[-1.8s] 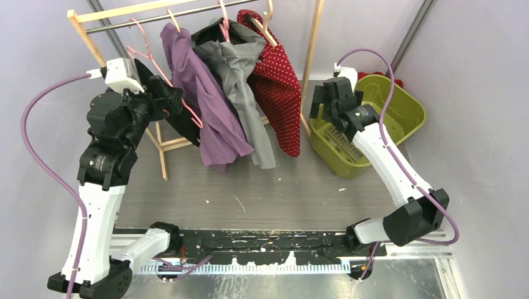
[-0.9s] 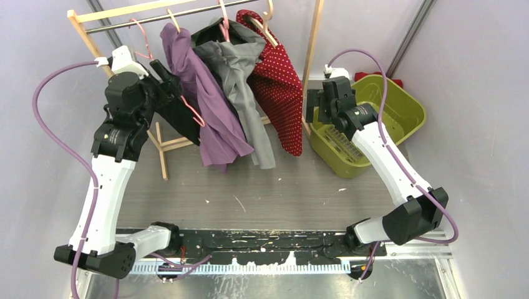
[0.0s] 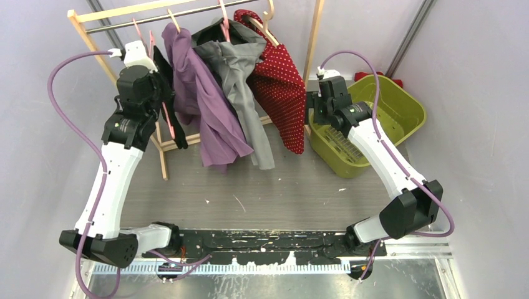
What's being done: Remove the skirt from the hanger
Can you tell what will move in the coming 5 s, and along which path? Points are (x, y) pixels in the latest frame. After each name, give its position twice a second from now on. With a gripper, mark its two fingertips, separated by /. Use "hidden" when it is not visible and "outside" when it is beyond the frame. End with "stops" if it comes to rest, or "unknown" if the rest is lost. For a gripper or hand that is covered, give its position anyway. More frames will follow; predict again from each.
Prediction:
black skirt: (169, 99) (168, 98) (166, 95) (162, 90) (160, 98) (162, 133) (171, 146) (170, 146) (169, 144) stops
thin pink wire hanger: (157, 83) (155, 82) (152, 79) (148, 73) (145, 82) (144, 109) (152, 118) (150, 118) stops
robot's left gripper: (162, 81)/(166, 80) (165, 80)/(166, 80) (158, 79)/(158, 79) (150, 67)/(151, 67) (150, 82)/(151, 82) (151, 113)/(151, 113) (160, 121)/(160, 120) stops
robot's right gripper: (304, 118)/(330, 116) (304, 119)/(330, 117) (304, 123)/(329, 121) (302, 126)/(327, 124) (307, 128)/(332, 126) (316, 127)/(342, 123) (266, 145)/(287, 128) (191, 197)/(203, 170) (183, 200)/(195, 175) (168, 194)/(181, 169) (168, 178)/(179, 161)

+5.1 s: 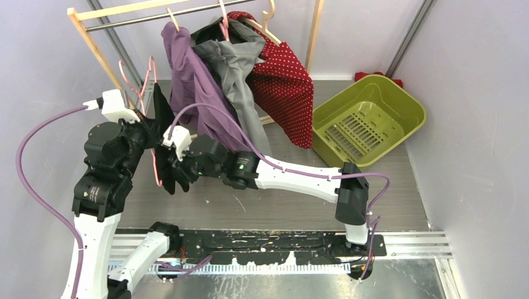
black skirt: (167, 141) (178, 138) (213, 128) (263, 113) (313, 99) (345, 94) (347, 108) (348, 123) stops
thin pink wire hanger: (146, 117) (150, 116) (154, 114) (156, 114) (157, 114) (158, 114) (160, 112) (161, 111) (160, 108) (154, 87) (154, 80)
robot's left gripper: (157, 120)/(158, 120) (160, 122)/(160, 121) (164, 117)/(165, 117) (164, 116)/(164, 116) (164, 115)/(165, 115) (163, 113)/(164, 113) (165, 113)/(166, 113) (166, 113)/(167, 113) (163, 110)/(164, 110) (156, 88)/(156, 88) (157, 78)/(157, 78)
robot's right gripper: (172, 171)/(175, 167) (194, 167)/(194, 166) (250, 101)/(250, 100) (338, 43)/(339, 42) (387, 15)/(387, 16) (383, 48)/(384, 48) (403, 55)/(404, 55) (371, 116)/(371, 116) (360, 111)/(374, 116) (345, 65)/(363, 70) (344, 66)/(363, 71)

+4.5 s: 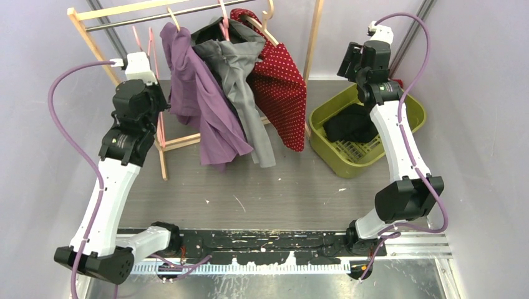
thin pink wire hanger: (154, 86) (154, 79) (155, 73) (146, 69) (129, 70) (132, 71) (135, 72) stops
robot's left gripper: (157, 88)/(158, 88) (156, 78)/(156, 78) (160, 73)/(160, 73) (149, 70)/(149, 70) (134, 77)/(135, 77) (122, 93)/(144, 86) (108, 86)/(141, 76) (148, 64)/(176, 58) (176, 61)/(198, 54) (184, 65)/(204, 58) (175, 72)/(194, 63)
robot's right gripper: (345, 65)/(363, 70) (343, 66)/(362, 71) (339, 67)/(362, 72) (335, 70)/(360, 76) (331, 75)/(356, 81) (331, 78)/(356, 84) (331, 78)/(356, 84) stops

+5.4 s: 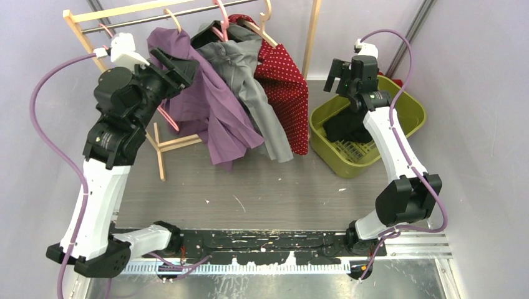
thin pink wire hanger: (139, 75) (130, 74) (125, 72) (124, 73) (125, 80) (125, 81) (123, 90) (124, 104) (129, 104) (123, 86) (123, 82)
purple skirt: (207, 101) (203, 98) (196, 96) (188, 91) (187, 83) (186, 78) (179, 83) (170, 94) (176, 91) (182, 81) (180, 73)
wooden hanger: (179, 44) (179, 41) (176, 38) (174, 34) (175, 33) (173, 35) (161, 45) (147, 60) (157, 55) (160, 38) (159, 33)
wooden clothes rack: (200, 83) (200, 83) (200, 83) (200, 83) (200, 83) (200, 83) (200, 88) (201, 97) (204, 96) (199, 85) (198, 82)
robot's left gripper: (181, 70)/(196, 61) (197, 69)/(213, 61) (184, 69)/(204, 63) (184, 68)/(188, 67) (182, 63)/(187, 63) (180, 57)/(184, 57) (174, 63)/(178, 62) (152, 93)/(157, 92) (159, 91)/(164, 91) (164, 64)/(168, 64) (159, 54)/(163, 54)
robot's right gripper: (329, 83)/(355, 88) (329, 84)/(354, 89) (329, 85)/(354, 90) (329, 85)/(354, 90) (329, 85)/(354, 90) (327, 87)/(351, 92) (326, 91)/(350, 95) (326, 95)/(351, 99) (325, 99)/(349, 102) stops

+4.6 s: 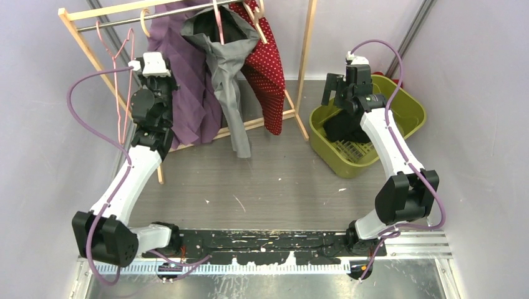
purple skirt: (184, 78) (179, 71) (174, 64) (175, 62) (176, 61) (180, 62) (183, 64) (187, 68) (191, 74) (193, 72) (189, 65)
wooden hanger: (161, 33) (158, 33) (155, 33) (158, 31) (162, 29) (165, 28) (168, 29) (173, 29) (180, 30) (181, 28) (176, 25)
robot's left gripper: (160, 59)/(165, 59) (158, 55)/(162, 54) (156, 53)/(160, 52) (156, 53)/(160, 52) (162, 47)/(167, 46) (178, 46)/(183, 46) (175, 46)/(179, 46) (175, 45)/(179, 45) (179, 46)/(184, 47) (175, 56)/(180, 57) (173, 41)/(177, 41)
robot's right gripper: (326, 99)/(351, 102) (324, 103)/(348, 106) (321, 107)/(345, 109) (319, 110)/(342, 112) (317, 112)/(340, 114) (317, 112)/(340, 114) (315, 115)/(338, 117) (315, 115)/(337, 117) (314, 114)/(337, 117) (314, 114)/(336, 117) (312, 117)/(334, 120)

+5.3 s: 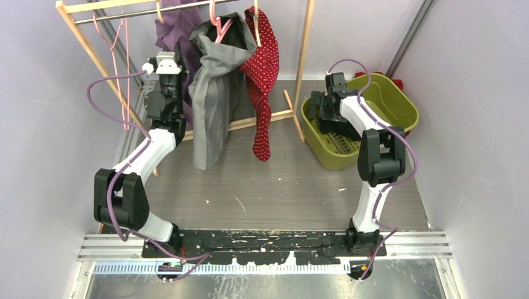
thin pink wire hanger: (119, 70) (120, 73) (123, 77) (121, 79) (119, 74) (102, 83) (126, 59) (119, 68) (121, 73) (119, 72) (117, 73)
purple skirt: (183, 62) (183, 66) (178, 80) (181, 75) (179, 79) (170, 97) (172, 88) (177, 82) (181, 77) (173, 73) (173, 88)
wooden hanger: (171, 22) (172, 23) (165, 31) (167, 30) (167, 31) (161, 36) (164, 32) (165, 31) (167, 30) (156, 23) (155, 30)
robot's left gripper: (170, 39)/(174, 40) (171, 43)/(176, 44) (161, 61)/(165, 62) (167, 73)/(177, 74) (157, 77)/(187, 79) (147, 61)/(171, 62) (147, 43)/(173, 45) (164, 50)/(179, 52) (163, 46)/(178, 47) (152, 28)/(152, 28) (147, 39)/(163, 38)
robot's right gripper: (311, 119)/(333, 122) (311, 120)/(333, 122) (315, 114)/(337, 116) (317, 106)/(340, 108) (317, 110)/(340, 111) (316, 110)/(338, 112) (315, 109)/(338, 111) (315, 110)/(338, 112) (316, 110)/(338, 112) (315, 113)/(337, 114) (314, 114)/(336, 116)

